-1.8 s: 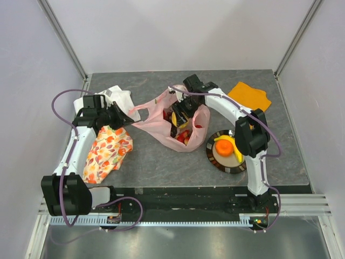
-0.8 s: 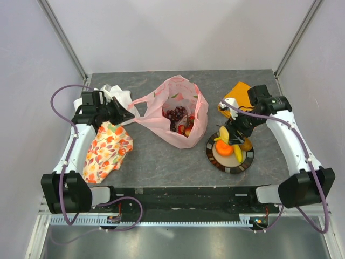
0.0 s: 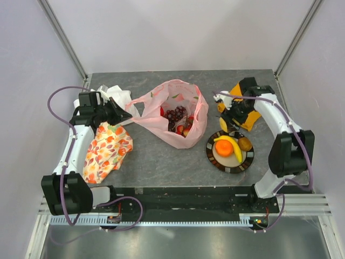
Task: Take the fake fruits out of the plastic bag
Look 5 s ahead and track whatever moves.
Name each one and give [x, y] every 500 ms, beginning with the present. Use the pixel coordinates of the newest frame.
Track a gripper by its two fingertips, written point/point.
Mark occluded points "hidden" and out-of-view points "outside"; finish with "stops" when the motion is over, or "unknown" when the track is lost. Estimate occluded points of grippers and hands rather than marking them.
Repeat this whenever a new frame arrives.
pink plastic bag: [176, 114] [174, 114] [172, 115] [169, 116] [169, 116] [168, 116] [169, 116] [171, 115] stops
yellow pear: [224, 125] [215, 141] [214, 144] [214, 146] [213, 146] [215, 144] [218, 140] stops
orange: [224, 148] [225, 148] [226, 149] [228, 149] [228, 150] [230, 152] stops
robot's right gripper: [228, 131]/[233, 122] [212, 146]/[221, 141] [210, 150]/[219, 144] [210, 151]/[220, 144] [209, 151]/[222, 142] [208, 146]/[221, 136] [211, 142]/[223, 131] [204, 114]/[215, 102] [175, 118]/[179, 107] [182, 122]/[189, 110] [186, 121]/[186, 120]

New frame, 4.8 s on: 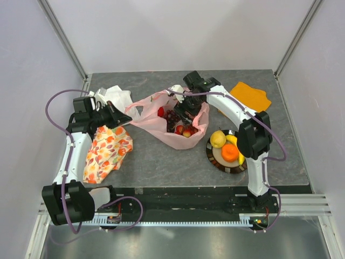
pink plastic bag: [174, 119] [171, 115] [172, 114] stops
red lychee bunch with leaf: [187, 129] [181, 120] [176, 92] [219, 124] [226, 150] [225, 161] [222, 155] stops
brown kiwi: hidden hidden [249, 144] [249, 144] [249, 144] [249, 144] [250, 143] [263, 140] [270, 140] stops
dark round fruit: [170, 128] [168, 125] [168, 122] stops
orange: [230, 153] [230, 153] [230, 153] [230, 153] [231, 154] [231, 154] [233, 153] [239, 153] stops
yellow banana: [236, 146] [236, 146] [236, 146] [236, 146] [236, 146] [237, 146] [240, 146] [244, 144] stops
robot's left gripper: [131, 118]/[131, 118] [131, 115]/[131, 115] [130, 107]/[130, 107] [130, 103]/[130, 103] [130, 102]/[130, 102] [130, 103]/[130, 103] stops
robot's right gripper: [184, 124]/[190, 114] [179, 108]/[179, 108] [182, 73]/[182, 73] [225, 112]/[225, 112] [226, 136]/[226, 136] [225, 149]/[225, 149] [223, 143]/[223, 142] [222, 144]/[228, 139] [235, 138]/[247, 128] [267, 132]/[284, 133] [264, 133]/[280, 136]

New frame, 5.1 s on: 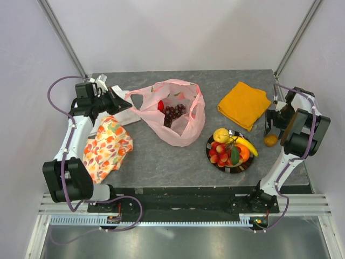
pink plastic bag: [172, 112] [172, 112] [172, 112] [172, 112] [172, 112] [173, 112] [173, 112] [174, 113] [173, 114] [173, 116] [177, 120]
brown kiwi: [271, 140] [265, 138] [256, 129] [246, 131] [237, 132] [234, 133] [234, 133] [234, 133] hidden hidden [234, 133]
red apple: [160, 106] [160, 106] [160, 106] [160, 106] [160, 106] [160, 106] [160, 106] [160, 106] [160, 108] [161, 110] [165, 114]
dark round fruit: [167, 122] [167, 122] [167, 122] [167, 122] [167, 122] [167, 122] [167, 122] [167, 122] [168, 122] [169, 123] [172, 128]
robot's left gripper: [131, 105]/[131, 105] [131, 105]/[131, 105] [131, 105]/[131, 105] [131, 105]/[131, 105] [131, 105]/[131, 105] [131, 105]/[131, 105] [133, 106]/[133, 106] [134, 107]/[134, 107] [133, 113]/[133, 113] [134, 117]/[134, 117] [133, 126]/[133, 126]
robot's right gripper: [265, 136]/[278, 138] [265, 137]/[270, 138] [250, 119]/[255, 118] [237, 121]/[241, 120] [232, 127]/[237, 127] [229, 128]/[240, 127] [230, 88]/[244, 82] [168, 101]/[173, 93] [173, 110]/[183, 101] [175, 110]/[180, 105] [184, 113]/[191, 105]

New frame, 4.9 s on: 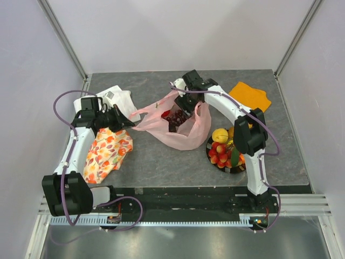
pink plastic bag: [177, 120] [177, 120] [175, 119] [174, 118] [174, 117] [175, 119] [176, 118] [177, 118] [182, 119] [185, 119] [187, 119]
red apple: [165, 114] [164, 113] [165, 112] [160, 108] [160, 108] [163, 112] [162, 111] [163, 110] [180, 113] [189, 116] [191, 120]
dark purple grapes: [177, 118] [179, 115] [178, 114] [176, 114] [177, 113] [176, 116] [176, 115] [176, 114] [182, 119] [186, 121] [186, 119]
dark round fruit: [172, 128] [173, 128] [172, 127] [172, 126] [172, 127] [172, 125] [173, 123] [175, 122] [179, 127] [181, 129] hidden
robot's left gripper: [134, 124]/[134, 124] [133, 122]/[133, 122] [133, 121]/[133, 121] [133, 122]/[133, 122] [133, 120]/[133, 120] [136, 120]/[136, 120] [148, 130]/[148, 130] [147, 130]/[147, 130] [146, 114]/[146, 114] [144, 99]/[144, 99] [148, 111]/[148, 111]
robot's right gripper: [186, 115]/[193, 108] [168, 112]/[174, 105] [157, 116]/[168, 109] [159, 113]/[163, 111] [165, 105]/[171, 100] [157, 116]/[169, 111] [154, 111]/[167, 108] [157, 110]/[165, 108] [179, 104]/[186, 100] [191, 120]/[198, 113] [191, 120]/[197, 114]

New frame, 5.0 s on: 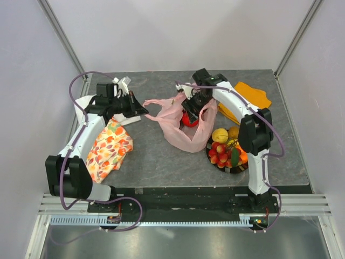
pink plastic bag: [187, 119] [187, 117] [187, 116] [187, 116] [187, 116] [187, 116] [187, 117] [185, 116] [184, 116] [187, 104] [180, 103]
red apple: [190, 120] [227, 114] [246, 125] [239, 144] [236, 143] stops
dark purple grapes: [186, 119] [186, 116] [187, 114] [187, 114] [187, 114] [187, 114] [187, 114] [186, 115] [184, 113] [187, 100] [186, 114]
dark round fruit: hidden hidden [178, 125] [178, 125] [178, 125] [178, 125] [178, 125] [178, 123] [178, 123] [186, 111] [187, 122]
robot's left gripper: [148, 112]/[148, 112] [148, 108]/[148, 108] [148, 108]/[148, 108] [148, 107]/[148, 107] [148, 107]/[148, 107] [148, 108]/[148, 108] [150, 108]/[150, 108] [149, 108]/[149, 108] [149, 110]/[149, 110] [149, 109]/[149, 109] [143, 87]/[143, 87]
robot's right gripper: [191, 122]/[197, 116] [217, 80]/[225, 73] [249, 140]/[255, 134] [241, 148]/[245, 141] [236, 149]/[243, 139] [245, 135]/[254, 123] [192, 86]/[197, 73] [187, 114]/[193, 105] [187, 116]/[191, 112] [189, 97]/[190, 95] [190, 119]/[191, 117]

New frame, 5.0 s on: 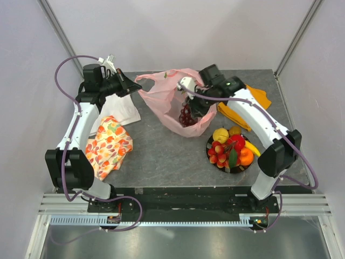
pink plastic bag: [180, 102] [180, 111] [182, 120] [182, 121] [180, 120] [177, 120] [177, 118] [177, 108] [176, 99] stops
dark purple grapes: [187, 115] [175, 104] [186, 143] [191, 146] [194, 142] [194, 136] [194, 134] [190, 127] [177, 121] [172, 120] [171, 120]
dark round fruit: [188, 122] [183, 123] [181, 126] [175, 126] [172, 125] [170, 124] [172, 119] [192, 116] [194, 128] [183, 126] [212, 100]
robot's left gripper: [142, 87]/[142, 87] [149, 101]/[149, 101] [149, 103]/[149, 103] [149, 105]/[149, 105] [147, 106]/[147, 106] [141, 112]/[141, 112] [140, 114]/[140, 114] [140, 108]/[140, 108] [142, 105]/[142, 105] [141, 98]/[141, 98] [143, 96]/[143, 96]
robot's right gripper: [192, 116]/[193, 114] [180, 105]/[181, 103] [191, 145]/[193, 139] [185, 132]/[191, 117] [178, 133]/[186, 121] [168, 126]/[178, 119] [169, 124]/[176, 119] [186, 120]/[190, 114] [201, 140]/[204, 135] [184, 129]/[185, 123] [203, 109]/[205, 101]

